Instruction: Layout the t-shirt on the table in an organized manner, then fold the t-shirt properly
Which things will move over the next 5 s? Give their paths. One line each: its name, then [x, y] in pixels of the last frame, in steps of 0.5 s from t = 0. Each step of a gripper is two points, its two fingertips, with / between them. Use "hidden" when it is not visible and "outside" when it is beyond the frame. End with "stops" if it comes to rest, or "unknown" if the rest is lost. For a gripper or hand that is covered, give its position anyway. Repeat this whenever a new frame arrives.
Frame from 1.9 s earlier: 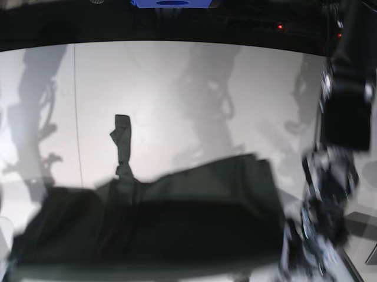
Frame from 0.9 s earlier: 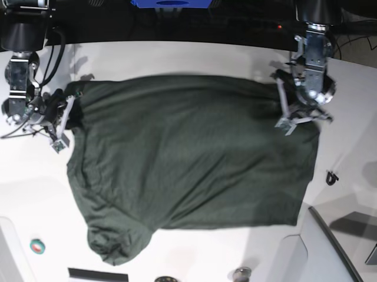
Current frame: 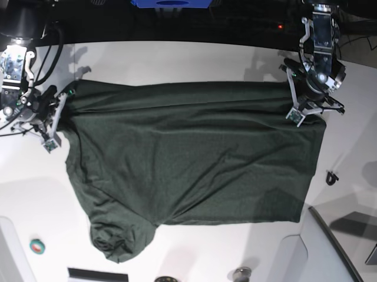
dark green t-shirt: [187, 157] [191, 150] [193, 147] [194, 147] [194, 147] [194, 146] [194, 145] [192, 143] [192, 144] [193, 139] [192, 138]
robot's left gripper: [306, 103]/[305, 103] [304, 81]/[303, 80] [319, 74]/[306, 64] [300, 66]/[286, 56] [301, 70]/[301, 70] [305, 61]/[305, 61] [319, 31]/[319, 31] [321, 59]/[321, 59] [290, 63]/[290, 63] [327, 49]/[327, 49] [325, 75]/[325, 75]
robot's right gripper: [64, 121]/[63, 122] [63, 114]/[60, 116] [66, 113]/[46, 123] [81, 114]/[67, 121] [92, 102]/[91, 102] [97, 104]/[96, 104] [82, 106]/[82, 106] [75, 104]/[74, 105] [75, 104]/[74, 104] [72, 105]/[71, 105] [66, 101]/[66, 101]

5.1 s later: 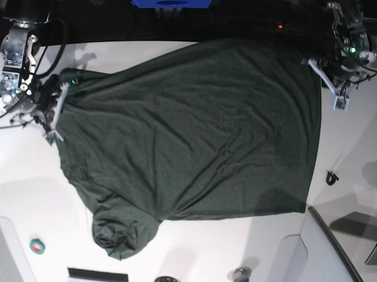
dark green t-shirt: [192, 138] [186, 144] [179, 151] [175, 153] [173, 153] [173, 153] [173, 153] [172, 153] [170, 153] stops
robot's left gripper: [325, 85]/[325, 85] [320, 118]/[320, 118] [303, 144]/[303, 144] [287, 187]/[287, 187] [316, 149]/[316, 149] [306, 108]/[306, 108] [306, 105]/[306, 105] [307, 105]/[307, 105] [308, 107]/[308, 107] [308, 110]/[308, 110] [308, 106]/[308, 106]
robot's right gripper: [65, 112]/[65, 113] [87, 150]/[86, 150] [94, 160]/[94, 160] [76, 195]/[76, 195] [69, 135]/[45, 139] [78, 99]/[56, 101] [75, 95]/[60, 95] [77, 96]/[66, 97] [51, 100]/[51, 100] [31, 102]/[30, 102] [66, 94]/[46, 94]

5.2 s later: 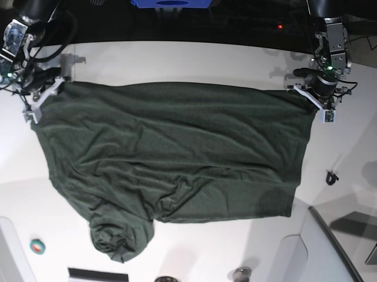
dark green t-shirt: [169, 152] [180, 157] [188, 158] [192, 159] stops
robot's right gripper: [63, 94]/[52, 94] [75, 146]/[75, 146] [170, 163]/[154, 175] [108, 155]/[88, 160] [109, 167]/[100, 170] [134, 155]/[120, 166] [124, 158]/[120, 161] [122, 146]/[119, 149] [83, 137]/[80, 139] [121, 137]/[103, 152] [124, 137]/[111, 147]

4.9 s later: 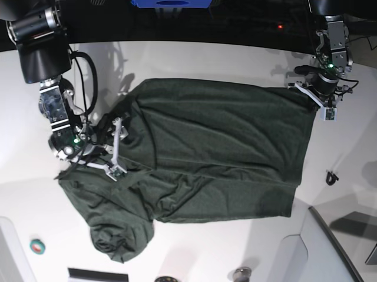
dark green t-shirt: [192, 157] [192, 157] [186, 158] [179, 158] [181, 151] [190, 153] [194, 153] [199, 153] [202, 153] stops
robot's right gripper: [128, 137]/[112, 150] [116, 139]/[116, 140] [87, 138]/[86, 138] [54, 117]/[53, 117] [81, 87]/[80, 87] [162, 140]/[161, 141] [166, 151]/[151, 169] [145, 140]/[125, 155] [153, 138]/[134, 151] [148, 149]/[147, 150] [72, 124]/[72, 124]

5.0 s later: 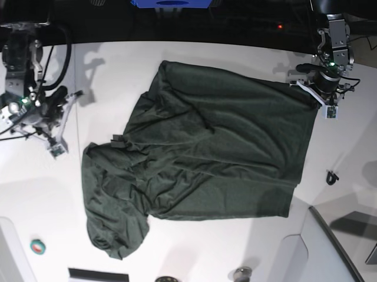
dark green t-shirt: [202, 153] [202, 153] [202, 153] [199, 151] [191, 149] [183, 147] [181, 146] [181, 146] [176, 145] [172, 145] [166, 145]
robot's left gripper: [311, 102]/[311, 102] [311, 101]/[311, 101] [311, 100]/[311, 100] [311, 100]/[311, 100] [312, 100]/[312, 100] [312, 100]/[312, 100] [312, 98]/[312, 98] [312, 97]/[312, 97] [312, 97]/[312, 97] [312, 97]/[312, 97] [312, 93]/[312, 93]
robot's right gripper: [70, 124]/[69, 124] [142, 142]/[123, 155] [151, 136]/[132, 147] [135, 141]/[134, 141] [58, 117]/[57, 118] [31, 96]/[30, 96] [90, 151]/[65, 159] [151, 164]/[129, 173] [136, 158]/[134, 159] [70, 138]/[69, 138] [33, 110]/[33, 110]

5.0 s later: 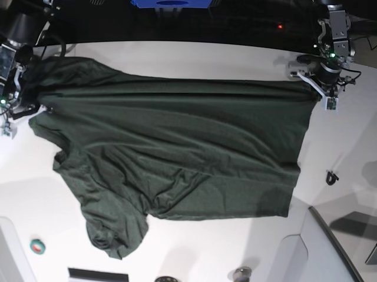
dark green t-shirt: [166, 145] [170, 135] [170, 133] [167, 134] [160, 138] [161, 139] [161, 139] [163, 141] stops
robot's left gripper: [312, 93]/[312, 93] [328, 79]/[328, 79] [326, 90]/[326, 90] [318, 124]/[297, 126] [296, 152]/[278, 153] [300, 165]/[281, 165] [314, 103]/[294, 102] [304, 90]/[304, 90] [306, 88]/[306, 88] [331, 98]/[331, 98] [331, 98]/[331, 98]
robot's right gripper: [33, 110]/[33, 110] [42, 142]/[29, 139] [79, 157]/[79, 157] [70, 157]/[70, 157] [53, 171]/[53, 171] [51, 217]/[51, 217] [58, 138]/[58, 138] [64, 119]/[63, 119] [61, 137]/[61, 137] [39, 89]/[16, 88] [44, 65]/[25, 63]

